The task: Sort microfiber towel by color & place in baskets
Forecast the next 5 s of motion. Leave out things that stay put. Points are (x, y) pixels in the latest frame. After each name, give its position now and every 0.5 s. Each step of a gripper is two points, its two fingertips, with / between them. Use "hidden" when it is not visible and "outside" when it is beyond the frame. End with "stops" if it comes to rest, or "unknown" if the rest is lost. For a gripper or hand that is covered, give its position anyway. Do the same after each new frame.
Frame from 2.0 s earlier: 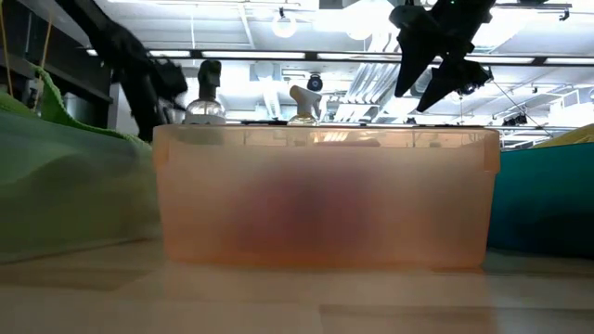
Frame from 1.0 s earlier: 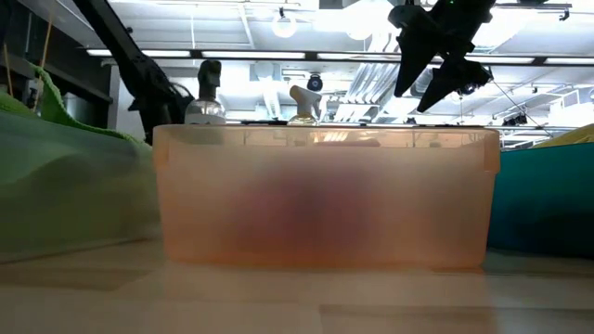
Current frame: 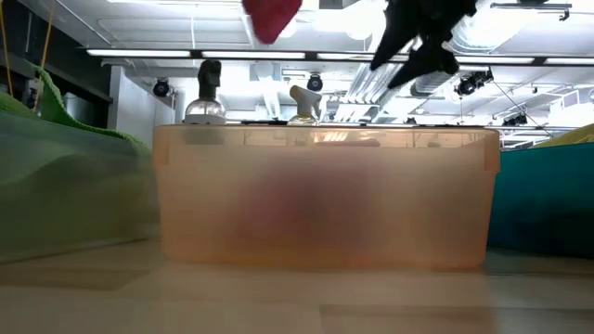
pink microfiber towel: (272, 7) (296, 44) (320, 80) (343, 116) (336, 128) (328, 141) (320, 153) stops
robot's left gripper: outside outside outside (356, 25)/(356, 25) (300, 123)/(300, 123) (326, 80)/(331, 65) (265, 30)/(272, 10) (81, 109)/(94, 107) (98, 153)/(102, 157) (120, 155)/(122, 161) (120, 181)/(118, 187)
robot's right gripper: (374, 72)/(390, 89) (396, 22)/(409, 41) (413, 20)/(424, 41) (415, 10)/(427, 35) (419, 9)/(429, 35) (420, 9)/(429, 34) (425, 16)/(433, 40) (427, 26)/(436, 47) (384, 33)/(399, 55) (371, 46)/(387, 67) (371, 46)/(387, 67)

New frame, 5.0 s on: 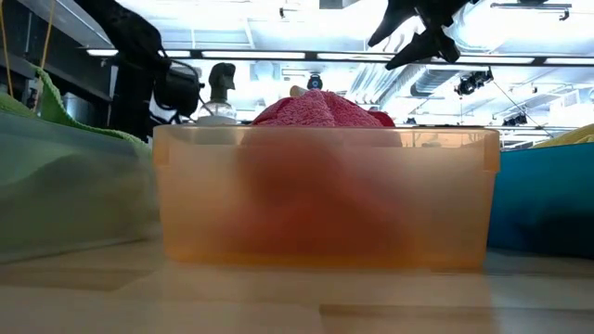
green microfiber towel: hidden hidden (130, 128) (120, 70) (82, 72) (71, 87) (80, 98) (84, 100) stops
robot's left gripper: (120, 181)/(118, 187) (110, 194)/(110, 194) (122, 109)/(122, 109) outside outside outside (64, 109)/(63, 107) (85, 81)/(79, 49) (182, 12)/outside (182, 22)/(187, 1) (187, 34)/(192, 14)
robot's right gripper: (371, 46)/(387, 67) (371, 44)/(386, 66) (371, 41)/(384, 64) (372, 41)/(384, 63) (372, 41)/(383, 63) (373, 27)/(381, 50) outside/(393, 13) outside/(395, 12) (420, 64)/(437, 79) (427, 155)/(449, 160) (429, 209)/(452, 208)

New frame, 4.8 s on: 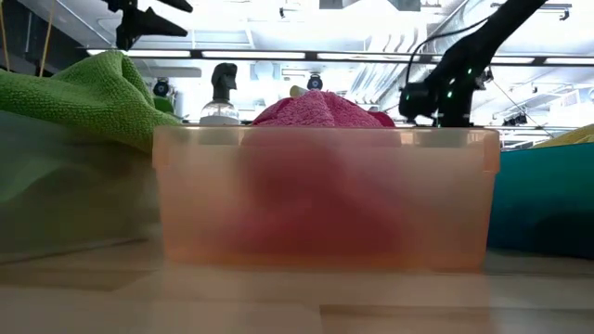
robot's left gripper: (187, 33)/(192, 12) (192, 18)/outside outside outside outside outside outside outside (175, 26)/(175, 26) (166, 52)/(166, 52) (168, 78)/(168, 78)
robot's right gripper: (431, 190)/(454, 190) (436, 215)/(439, 215) (455, 61)/(455, 62) outside outside outside outside (484, 35)/(492, 53) (429, 16)/(429, 16) (449, 19)/(449, 19) (468, 20)/(468, 20)

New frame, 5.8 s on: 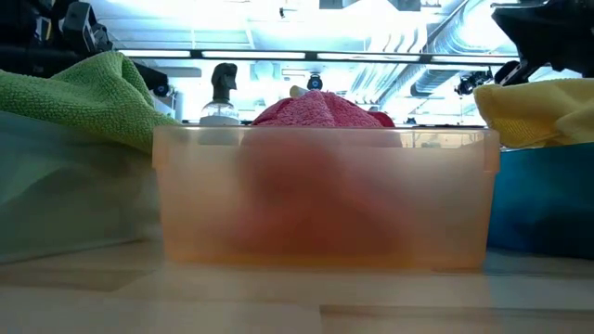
robot's right gripper: (494, 14)/(494, 14) (496, 76)/(496, 76) (495, 81)/(495, 81) stops

